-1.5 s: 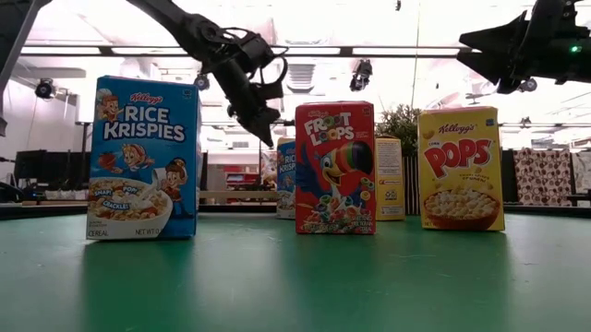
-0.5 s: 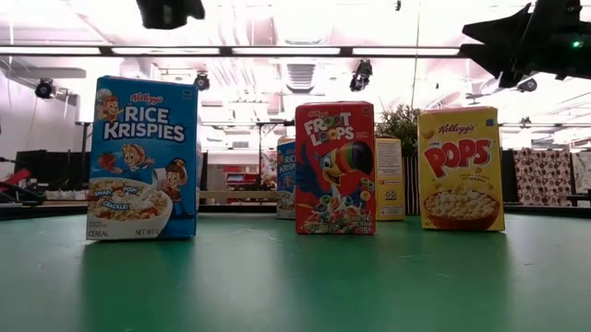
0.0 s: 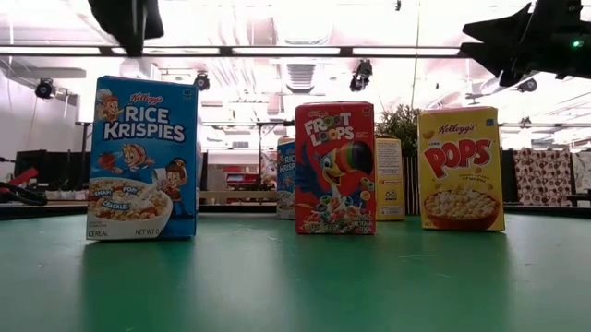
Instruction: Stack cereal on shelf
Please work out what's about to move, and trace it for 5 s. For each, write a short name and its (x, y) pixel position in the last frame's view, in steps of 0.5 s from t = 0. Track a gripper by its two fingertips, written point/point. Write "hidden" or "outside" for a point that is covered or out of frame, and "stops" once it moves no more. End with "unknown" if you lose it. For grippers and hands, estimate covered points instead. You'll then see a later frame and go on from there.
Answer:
blue Rice Krispies box: (143, 159) (143, 158) (142, 158) (144, 152) (151, 121) (189, 106) (182, 136) (175, 152) (179, 159) stops
robot's left gripper: (132, 58)/(125, 40) (161, 81)/(141, 53) (164, 108)/(147, 84) (157, 113)/(146, 93) (159, 93)/(146, 77) (196, 77)/(185, 75) (187, 113)/(181, 112) (181, 129)/(176, 129) (183, 129)/(177, 130) (193, 118)/(189, 117) (216, 106)/(214, 104)

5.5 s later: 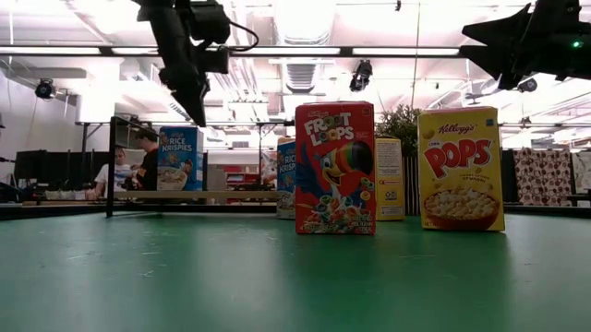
robot's left gripper: (202, 127)/(202, 127) (193, 141)/(193, 141) (206, 131)/(206, 131) (197, 134)/(197, 134) (195, 111)/(195, 111) (168, 151)/(168, 151) (170, 153)/(170, 153) (165, 160)/(165, 160) (166, 159)/(166, 159) (162, 166)/(162, 166) (163, 165)/(163, 165)

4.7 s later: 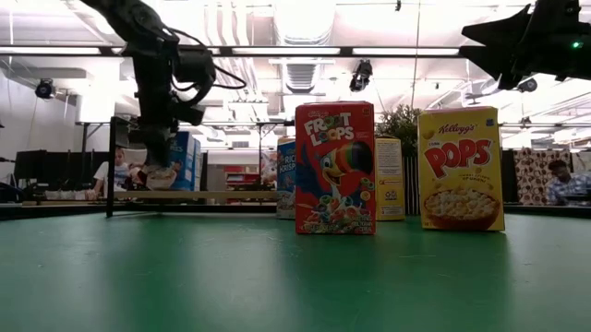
robot's left gripper: (165, 164)/(165, 164) (172, 162)/(172, 162) (188, 150)/(188, 150) (186, 95)/(186, 95) (172, 122)/(165, 122) (176, 122)/(168, 125) (177, 124)/(170, 127) (178, 124)/(170, 127) (180, 130)/(173, 132) (180, 136)/(173, 138) (178, 136)/(173, 138)

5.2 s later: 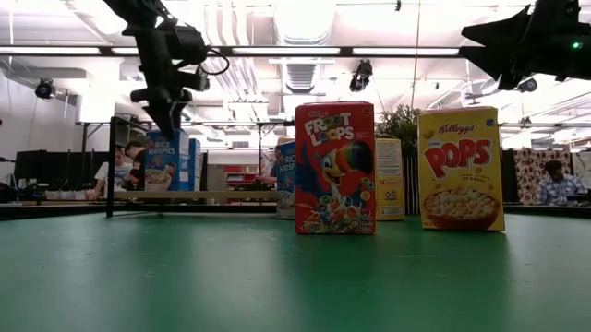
robot's left gripper: (177, 136)/(171, 138) (178, 136)/(173, 138) (177, 135)/(172, 137) (175, 135)/(170, 137) (175, 135)/(170, 137) (175, 135)/(171, 137) (175, 135)/(171, 137) (175, 135)/(170, 137) (178, 134)/(171, 136) (187, 109)/(183, 111) (221, 77)/(219, 69)

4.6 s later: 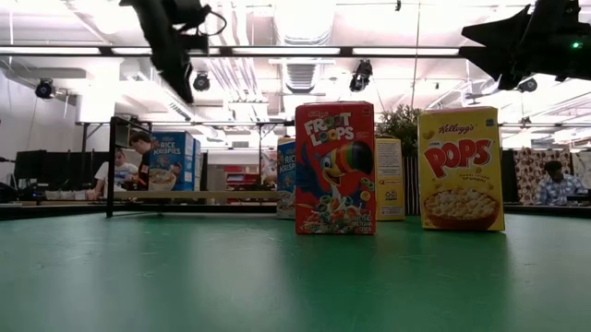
red Froot Loops box: hidden hidden hidden hidden hidden hidden hidden hidden hidden (7, 115) (138, 98)
robot's left gripper: (192, 102)/(190, 103) (228, 64)/(225, 54) (217, 17)/outside (213, 33)/(201, 9) (141, 74)/(148, 49) outside outside outside outside outside (146, 59)/(136, 47)
robot's right gripper: (459, 34)/(457, 50) (459, 34)/(457, 50) (470, 11)/(468, 27) (474, 3)/(474, 17) outside/(479, 6) outside/(477, 10) stops

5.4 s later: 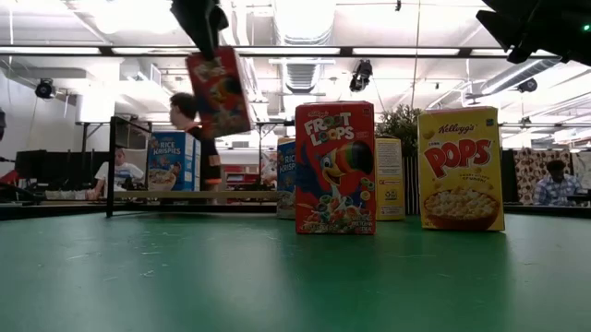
red Froot Loops box: (220, 92) (224, 121) (229, 149) (232, 160) (234, 161) stops
robot's left gripper: (215, 64)/(209, 60) (232, 108)/(227, 108) (236, 132)/(232, 131) (233, 138)/(229, 137) (235, 138)/(232, 137) (234, 141)/(231, 140) (235, 141)/(232, 141) (235, 141)/(232, 141) (236, 141)/(232, 140) (241, 126)/(238, 124) (267, 91)/(264, 79)

